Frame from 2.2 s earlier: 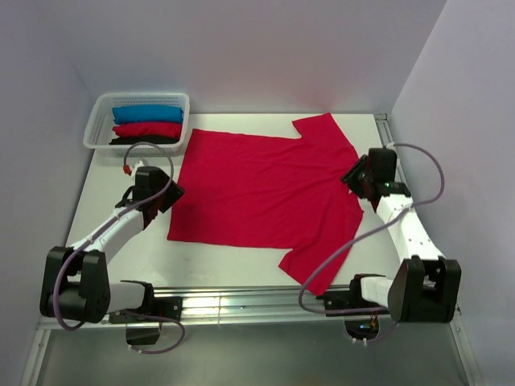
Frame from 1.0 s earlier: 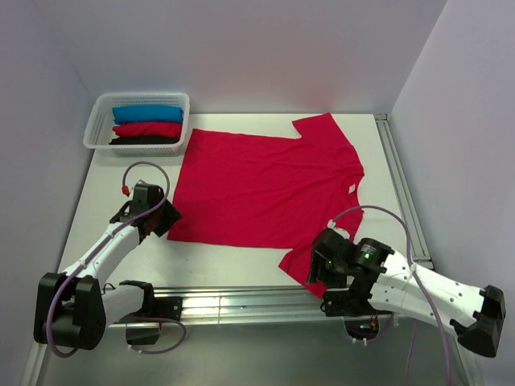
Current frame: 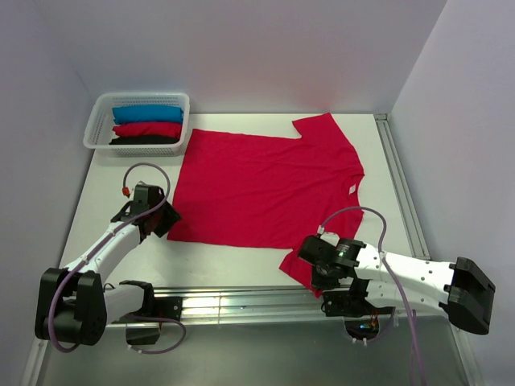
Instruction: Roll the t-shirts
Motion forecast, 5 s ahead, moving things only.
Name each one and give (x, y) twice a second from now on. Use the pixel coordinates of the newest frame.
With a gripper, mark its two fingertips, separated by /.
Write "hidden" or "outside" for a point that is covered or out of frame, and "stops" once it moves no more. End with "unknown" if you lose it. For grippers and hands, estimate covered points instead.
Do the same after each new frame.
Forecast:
red t-shirt: (274, 195) (274, 195) (274, 195) (274, 195) (274, 194) (273, 192) (272, 190) (272, 187) (271, 184) (270, 180) (271, 176)
robot's left gripper: (171, 226)/(181, 217) (167, 232)/(178, 222) (165, 237)/(175, 226) (167, 238)/(176, 227) (169, 238)/(174, 232) (175, 230)/(175, 230) (174, 231)/(174, 231) (174, 227)/(174, 227) (174, 223)/(174, 223) (174, 219)/(174, 219) (172, 213)/(172, 213)
robot's right gripper: (315, 287)/(317, 288) (314, 286)/(314, 286) (310, 284)/(310, 284) (312, 283)/(312, 283) (316, 281)/(316, 281) (318, 267)/(318, 267) (324, 238)/(324, 238) (339, 227)/(339, 227) (346, 210)/(346, 210) (349, 201)/(349, 201) (353, 189)/(353, 189)

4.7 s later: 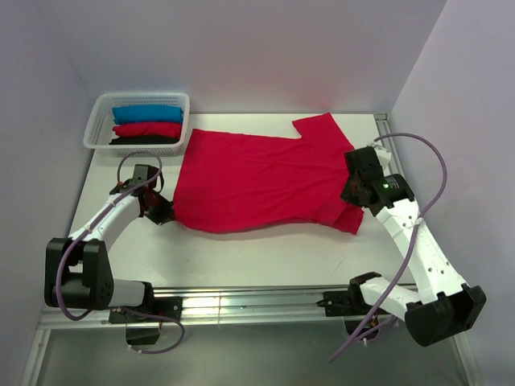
robot's left gripper: (173, 218)/(173, 218) (171, 207)/(171, 207) (171, 201)/(171, 201) (173, 195)/(173, 195) (175, 193)/(175, 193) (176, 190)/(176, 190) (178, 186)/(178, 186) (179, 188)/(179, 188) (180, 185)/(180, 185) (178, 180)/(179, 179) (174, 184)/(181, 174)
robot's right gripper: (351, 196)/(351, 196) (354, 189)/(354, 189) (355, 187)/(355, 187) (355, 183)/(355, 183) (352, 179)/(352, 179) (349, 176)/(349, 176) (347, 173)/(347, 173) (347, 172)/(347, 172) (348, 170)/(348, 170) (348, 170)/(348, 170) (343, 165)/(352, 169)

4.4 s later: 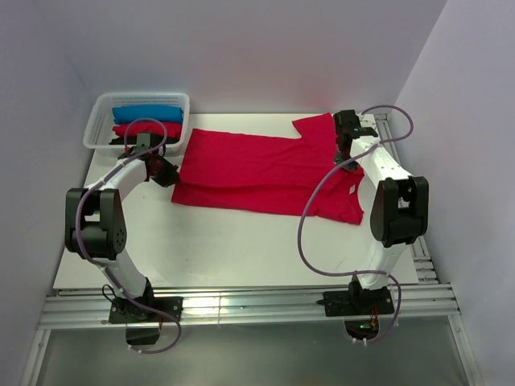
red t-shirt: (272, 170) (272, 170) (272, 170) (272, 170) (273, 171) (273, 172) (275, 173) (275, 173) (274, 176) (272, 181) (271, 182)
robot's left gripper: (179, 180)/(179, 180) (175, 186)/(182, 177) (173, 189)/(180, 181) (176, 207)/(183, 199) (177, 203)/(184, 196) (176, 203)/(182, 195) (175, 208)/(181, 202) (180, 209)/(184, 205) (178, 208)/(178, 208) (175, 218)/(175, 218) (173, 218)/(173, 218)
robot's right gripper: (348, 169)/(348, 169) (344, 166)/(351, 170) (341, 178)/(352, 184) (345, 210)/(356, 224) (353, 214)/(359, 228) (364, 221)/(364, 221) (366, 223)/(366, 223) (366, 222)/(366, 222) (366, 225)/(366, 225) (367, 225)/(372, 234) (355, 206)/(358, 210)

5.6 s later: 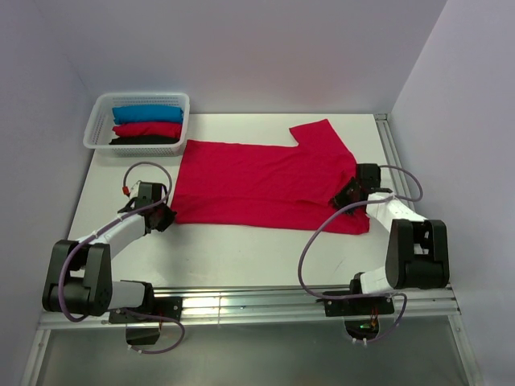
robot's right gripper: (330, 202)/(333, 205) (326, 203)/(327, 204) (326, 195)/(326, 195) (318, 185)/(318, 185) (310, 177)/(310, 177) (305, 174)/(308, 176) (307, 169)/(309, 171) (333, 196)/(339, 201) (354, 226)/(356, 228) (356, 227)/(356, 227) (363, 232)/(363, 232)

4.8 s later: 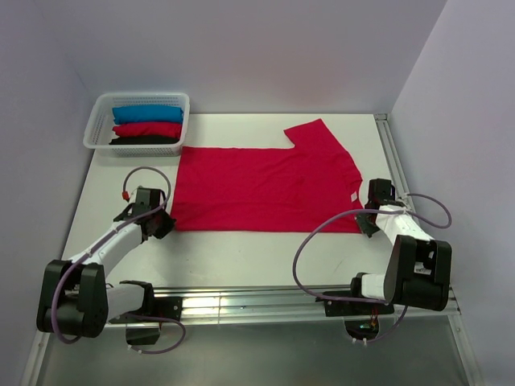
red t-shirt: (269, 186) (268, 189) (267, 191) (267, 191) (267, 191) (267, 191) (267, 191) (270, 194) (274, 202) (276, 211) (275, 214)
robot's left gripper: (173, 227)/(173, 227) (174, 237)/(174, 237) (170, 244)/(181, 231) (165, 240)/(177, 225) (166, 215)/(179, 203) (177, 208)/(189, 199) (178, 212)/(190, 203) (178, 213)/(190, 204) (181, 218)/(192, 208) (182, 233)/(193, 223) (173, 233)/(189, 220)
robot's right gripper: (362, 229)/(362, 229) (365, 238)/(365, 238) (370, 225)/(372, 229) (367, 200)/(370, 204) (350, 198)/(350, 198) (334, 189)/(334, 189) (338, 191)/(338, 191) (340, 195)/(340, 195) (344, 204)/(344, 204) (349, 213)/(349, 213) (350, 212)/(350, 212)

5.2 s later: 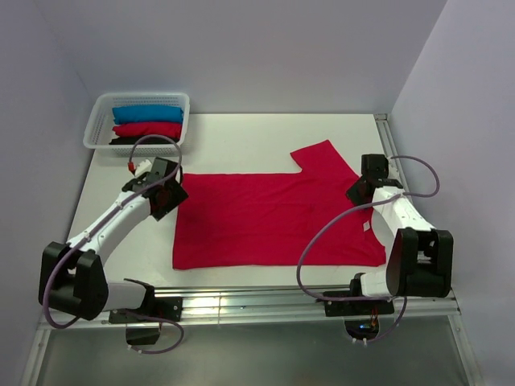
robot's left gripper: (165, 213)/(181, 200) (179, 189)/(191, 180) (180, 179)/(190, 173) (182, 173)/(188, 170) (182, 173)/(188, 169) (182, 175)/(187, 172) stops
robot's right gripper: (350, 198)/(353, 201) (338, 165)/(345, 171) (334, 163)/(338, 166) (333, 164)/(336, 166) (333, 155)/(336, 157) (328, 161)/(330, 164) (330, 134)/(336, 139) (326, 134)/(333, 140) (325, 134)/(333, 138) (326, 138)/(337, 142) (325, 140)/(334, 142)

